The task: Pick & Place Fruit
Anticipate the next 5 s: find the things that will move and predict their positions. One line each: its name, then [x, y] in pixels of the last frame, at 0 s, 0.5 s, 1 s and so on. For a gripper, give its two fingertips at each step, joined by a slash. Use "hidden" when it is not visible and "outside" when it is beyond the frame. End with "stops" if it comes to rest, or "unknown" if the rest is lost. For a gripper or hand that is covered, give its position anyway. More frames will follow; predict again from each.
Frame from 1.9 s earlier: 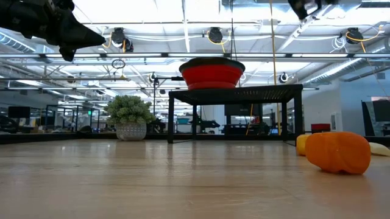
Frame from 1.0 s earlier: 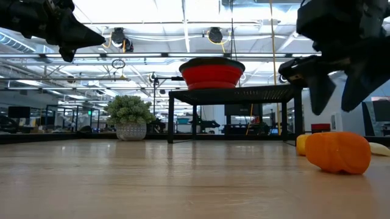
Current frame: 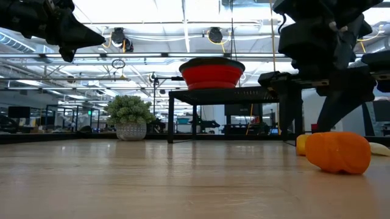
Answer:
yellow-red peach: [307, 145] [307, 145] [307, 145] [307, 145] [293, 110] [274, 54] [258, 1] hidden hidden [236, 0] [229, 13]
robot's left gripper: [105, 41]/[105, 40] [105, 41]/[105, 40] [109, 54]/[109, 53] [110, 56]/[110, 55] [108, 40]/[108, 39] [100, 23]/[99, 22] [96, 22]/[95, 21] stops
robot's right gripper: [314, 144]/[283, 139] [320, 158]/[288, 151] [322, 164]/[289, 156] [316, 162]/[293, 157] [304, 144]/[290, 141] [275, 60]/[266, 63] outside outside outside outside [226, 13]/[229, 19]

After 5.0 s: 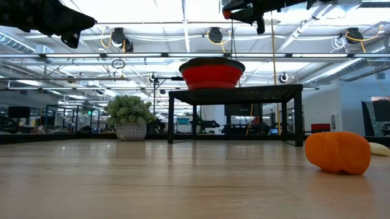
yellow-red peach: [229, 13] [227, 51] [229, 54] [232, 58] hidden hidden hidden hidden hidden hidden hidden
robot's left gripper: [95, 22]/[94, 21] [96, 23]/[94, 22] [95, 23]/[94, 22] [95, 23]/[94, 22] [95, 23]/[94, 22] [96, 21]/[95, 20] [97, 2]/[96, 0] outside outside outside outside
robot's right gripper: [226, 13]/[229, 19] [225, 52]/[229, 55] [230, 61]/[234, 63] [230, 61]/[234, 63] [229, 55]/[233, 58] [248, 26]/[248, 26] [270, 5]/[270, 5] [284, 16]/[284, 16] [306, 17]/[306, 17] [328, 11]/[328, 11] [334, 11]/[334, 11]

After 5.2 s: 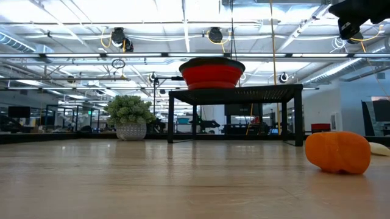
robot's left gripper: outside outside outside outside [316, 6]/[319, 2] [311, 33]/[333, 9] [305, 43]/outside [296, 68]/[345, 19] [289, 106]/[341, 65] [293, 130]/[351, 89] [298, 127]/[357, 87]
robot's right gripper: [334, 14]/[334, 14] [326, 28]/[326, 28] [318, 39]/[318, 39] [312, 53]/[312, 53] [313, 54]/[313, 54] stops

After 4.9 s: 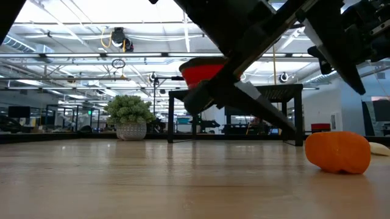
orange fruit: [338, 153] [338, 153] [338, 153] [338, 153] [338, 153] [330, 152] [322, 151] [328, 152] [319, 151] [206, 60] [144, 29]
robot's left gripper: [296, 130]/[354, 89] [326, 108]/outside [306, 57]/[368, 2] [292, 112]/[354, 74] [289, 118]/[348, 83] [292, 126]/[354, 91] [290, 165]/[358, 135] [285, 168]/[352, 140] [301, 159]/[330, 146] [197, 71]/[214, 64] [139, 37]/[148, 35]

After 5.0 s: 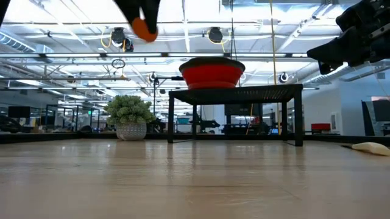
orange fruit: [144, 29] [158, 0] hidden [154, 5] [163, 14] [183, 3] [186, 4] [187, 2] [188, 0] [189, 9] [202, 37]
robot's left gripper: [139, 37]/[148, 35] outside outside [152, 10]/[159, 10] [163, 20]/[169, 17] [190, 1]/outside [191, 5]/outside [191, 3]/outside outside [191, 11]/[194, 6] [204, 40]/[208, 37]

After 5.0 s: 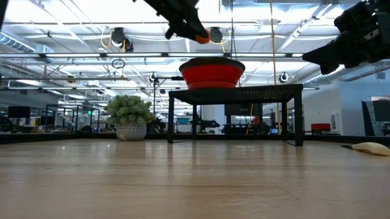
orange fruit: [202, 37] [198, 55] hidden hidden hidden hidden hidden hidden hidden hidden hidden
robot's left gripper: [204, 40]/[208, 37] [200, 62]/[204, 60] [200, 66]/[204, 64] [199, 69]/[206, 65] [190, 49]/[199, 42] [192, 26]/[200, 15] [214, 25]/[223, 9] [214, 21]/[224, 1] [168, 21]/[170, 0] [133, 24]/[128, 4] [118, 34]/[111, 15]
robot's right gripper: [307, 62]/[307, 62] [307, 62]/[307, 62] [307, 62]/[307, 62] [307, 62]/[307, 62] [308, 61]/[308, 61] [323, 51]/[323, 51] [338, 43]/[338, 43] [351, 31]/[351, 31] [338, 23]/[338, 23] outside outside

